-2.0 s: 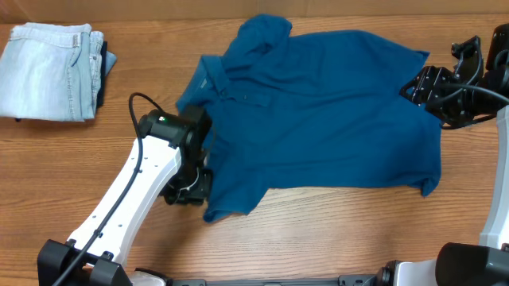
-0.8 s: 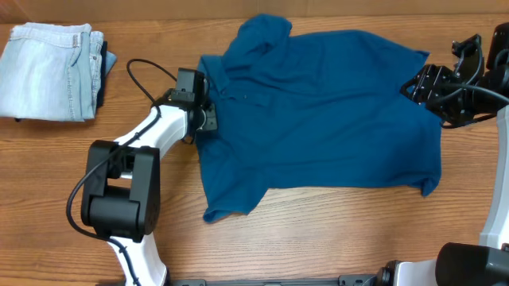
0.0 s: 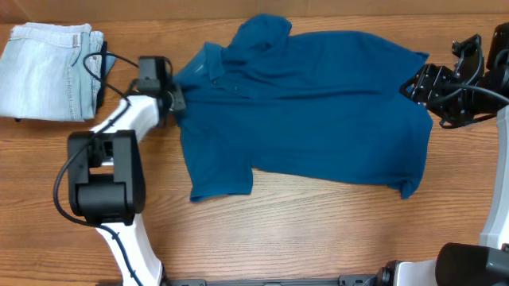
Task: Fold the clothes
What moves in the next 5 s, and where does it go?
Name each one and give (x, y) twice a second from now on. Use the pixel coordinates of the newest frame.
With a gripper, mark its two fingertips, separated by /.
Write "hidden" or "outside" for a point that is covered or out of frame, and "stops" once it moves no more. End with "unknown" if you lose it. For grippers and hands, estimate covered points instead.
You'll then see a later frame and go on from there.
robot's left gripper: (168, 99)/(171, 98) (182, 86)/(188, 85) (221, 152)/(228, 153) (207, 171)/(214, 170) (201, 186)/(205, 186) (197, 194)/(202, 194) stops
robot's right gripper: (399, 90)/(425, 105) (394, 93)/(421, 110) (381, 119)/(406, 136) (381, 117)/(406, 134) (382, 117)/(406, 134) (380, 128)/(407, 148) (377, 162)/(402, 188) (376, 165)/(398, 186) (390, 157)/(411, 178) (422, 144)/(442, 168) (417, 138)/(421, 143)

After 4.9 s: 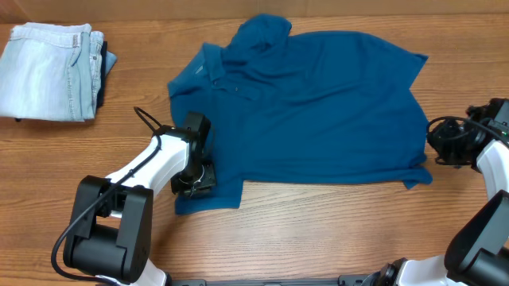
robot's left gripper: (197, 195)/(204, 193) (197, 194)/(204, 193) (197, 194)/(204, 193) (197, 194)/(204, 193) (196, 194)/(205, 192) (197, 194)/(205, 193) (197, 194)/(204, 193) (197, 194)/(205, 192) (199, 177)/(209, 175) (198, 104)/(215, 104) (220, 130)/(235, 134)
robot's right gripper: (426, 136)/(430, 141) (399, 154)/(413, 174) (403, 158)/(419, 181) (411, 165)/(414, 169) (429, 125)/(431, 127) (446, 147)/(448, 148) (461, 147)/(466, 153) (446, 124)/(457, 137) (391, 103)/(404, 113) (368, 111)/(382, 120) (350, 130)/(364, 138)

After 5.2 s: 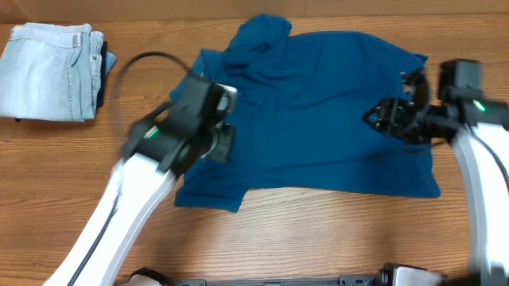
robot's left gripper: (207, 132)/(226, 137) (188, 157)/(212, 161) (198, 188)/(219, 192) (200, 196)/(218, 199) (201, 204)/(214, 206) (211, 136)/(234, 138) (201, 116)/(212, 115) (209, 135)/(217, 135) (210, 172)/(216, 171) (210, 189)/(215, 188) (199, 117)/(215, 115)
robot's right gripper: (365, 117)/(384, 125) (378, 139)/(407, 157) (363, 162)/(390, 183) (358, 165)/(385, 188) (359, 159)/(386, 181) (361, 125)/(384, 139) (362, 122)/(364, 123) (355, 132)/(357, 134) (359, 154)/(360, 155) (364, 171)/(366, 173) (375, 122)/(379, 125)

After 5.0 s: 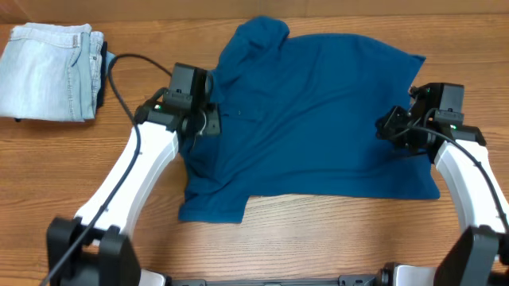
blue polo shirt: (301, 122) (301, 122) (300, 123) (300, 124) (300, 125) (300, 125) (291, 128) (280, 133) stops
robot's left gripper: (199, 117)/(215, 115) (210, 125)/(224, 124) (210, 161)/(214, 160) (217, 182)/(219, 182) (206, 90)/(225, 88) (207, 104)/(221, 103) (199, 134)/(200, 134) (177, 132)/(183, 130) (202, 71)/(214, 69) (210, 84)/(218, 81) (178, 86)/(185, 82)
robot's right gripper: (375, 122)/(379, 125) (357, 120)/(361, 123) (353, 139)/(356, 142) (354, 139)/(357, 142) (354, 126)/(358, 128) (348, 128)/(352, 131) (347, 132)/(351, 134) (348, 122)/(352, 124) (363, 66)/(374, 70) (356, 71)/(367, 75) (353, 74)/(364, 78)

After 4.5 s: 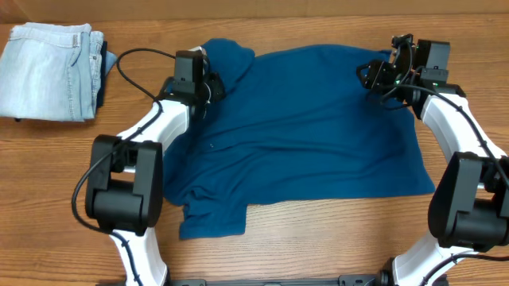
robot's left gripper: (210, 84)/(218, 81) (178, 86)/(185, 82) (158, 65)/(167, 61) (169, 50)/(184, 47) (161, 97)/(179, 95) (191, 140)/(208, 139) (225, 194)/(242, 193) (229, 215)/(252, 218) (227, 218)/(247, 222) (228, 225)/(230, 225) (226, 194)/(232, 196)
robot's right gripper: (356, 71)/(367, 75) (353, 74)/(364, 78) (349, 88)/(368, 96) (351, 88)/(374, 98) (364, 111)/(389, 125) (362, 156)/(391, 178) (376, 161)/(406, 188) (371, 165)/(398, 192) (370, 165)/(397, 191) (370, 164)/(396, 189) (375, 165)/(402, 192)

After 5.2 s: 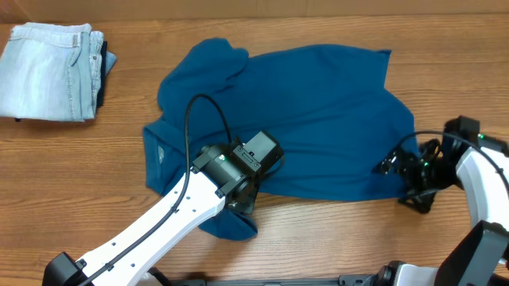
robot's left gripper: (225, 194)/(231, 195) (223, 191)/(229, 192) (223, 190)/(228, 191) (210, 184)/(215, 185) (211, 184)/(216, 185) (212, 184)/(216, 185) (211, 185)/(216, 186) (206, 181)/(211, 182) (195, 181)/(199, 182) (182, 191)/(187, 192) (186, 176)/(194, 178)
robot's right gripper: (371, 174)/(396, 202) (363, 181)/(384, 207) (360, 181)/(378, 205) (369, 180)/(386, 208) (402, 166)/(417, 196) (408, 186)/(411, 190) (418, 181)/(418, 181) (434, 167)/(434, 167) (443, 172)/(443, 172) (449, 175)/(449, 175) (451, 157)/(451, 157)

